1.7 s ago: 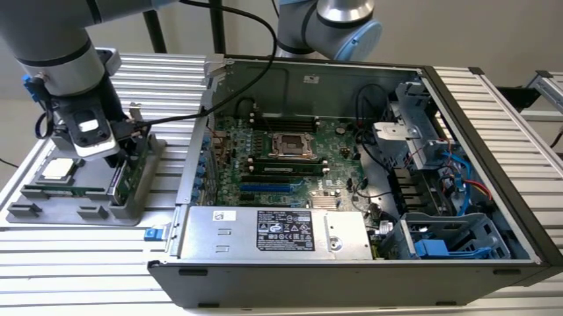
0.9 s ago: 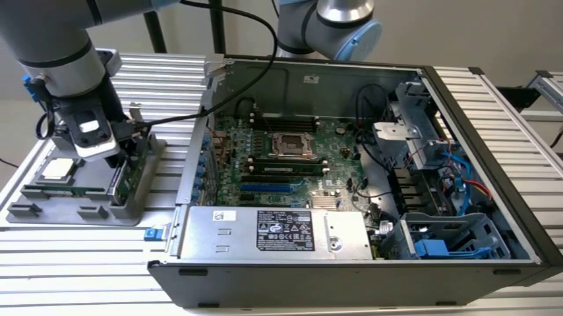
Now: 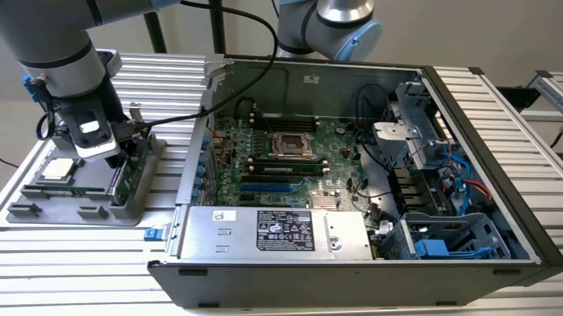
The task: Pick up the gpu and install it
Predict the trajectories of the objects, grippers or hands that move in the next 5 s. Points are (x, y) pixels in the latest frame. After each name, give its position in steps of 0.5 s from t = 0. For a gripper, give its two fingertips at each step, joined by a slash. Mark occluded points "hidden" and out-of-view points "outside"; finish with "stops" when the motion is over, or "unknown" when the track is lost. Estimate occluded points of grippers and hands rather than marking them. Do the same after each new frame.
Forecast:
gripper: (147, 164)/(96, 161) (147, 164)/(96, 161) (124, 167)/(124, 167) stops

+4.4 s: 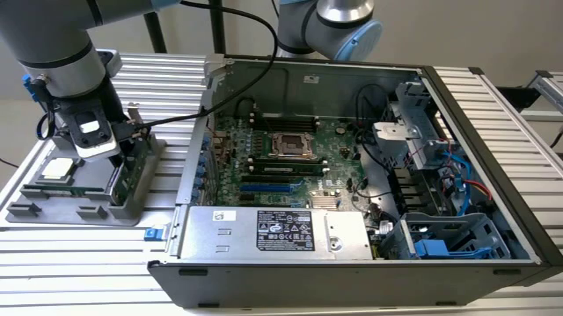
green graphics card: (129, 166) (129, 166) (129, 165) (128, 164) (127, 163) (127, 161) (126, 160) (126, 158) (125, 156) stops
gripper: (124, 168)/(124, 168) (124, 168)/(124, 168) (124, 167)/(124, 167) (123, 166)/(123, 166) (122, 164)/(122, 164) (121, 162)/(121, 162) (120, 161)/(120, 161) (120, 159)/(120, 159) (119, 157)/(119, 157) stops

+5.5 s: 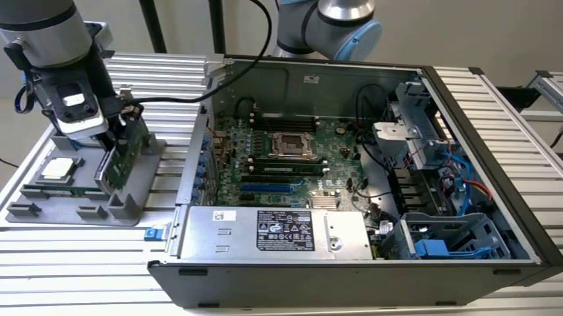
green graphics card: (122, 152) (121, 150) (120, 148) (119, 147) (119, 145) (117, 143) (116, 141) (115, 140) (114, 138) (113, 136) (111, 132)
gripper: (116, 152)/(116, 152) (115, 150)/(115, 150) (114, 148)/(114, 148) (113, 147)/(113, 147) (112, 145)/(112, 145) (111, 143)/(111, 143) (110, 141)/(110, 141) (109, 139)/(109, 139) (108, 137)/(108, 137) (107, 135)/(107, 135) (106, 132)/(106, 132)

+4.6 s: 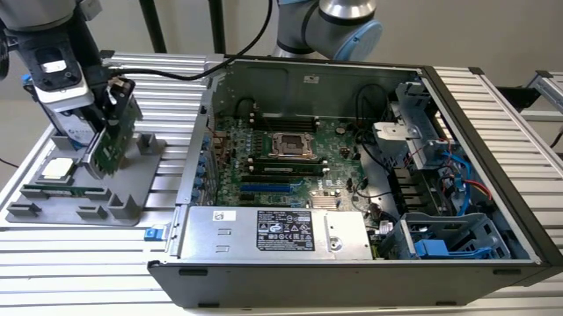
green graphics card: (113, 135) (111, 131) (109, 128) (108, 126) (107, 123) (105, 121) (104, 119) (103, 117) (102, 115) (101, 113) (100, 111)
gripper: (107, 134)/(107, 134) (106, 132)/(106, 132) (103, 127)/(103, 127) (102, 125)/(102, 125) (101, 122)/(101, 122) (99, 119)/(99, 119) (98, 117)/(98, 117) (97, 115)/(97, 115) (96, 113)/(96, 113) stops

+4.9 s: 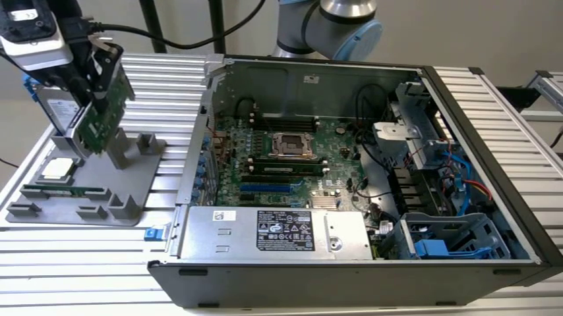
green graphics card: (100, 111) (99, 109) (98, 107) (97, 106) (96, 104) (96, 102) (95, 101) (94, 99) (93, 97) stops
gripper: (94, 110)/(94, 110) (93, 107)/(93, 107) (92, 105)/(92, 105) (91, 103)/(91, 103) (90, 100)/(90, 100) (89, 98)/(89, 98) (88, 97)/(88, 97) (87, 95)/(87, 95) (86, 93)/(86, 93) stops

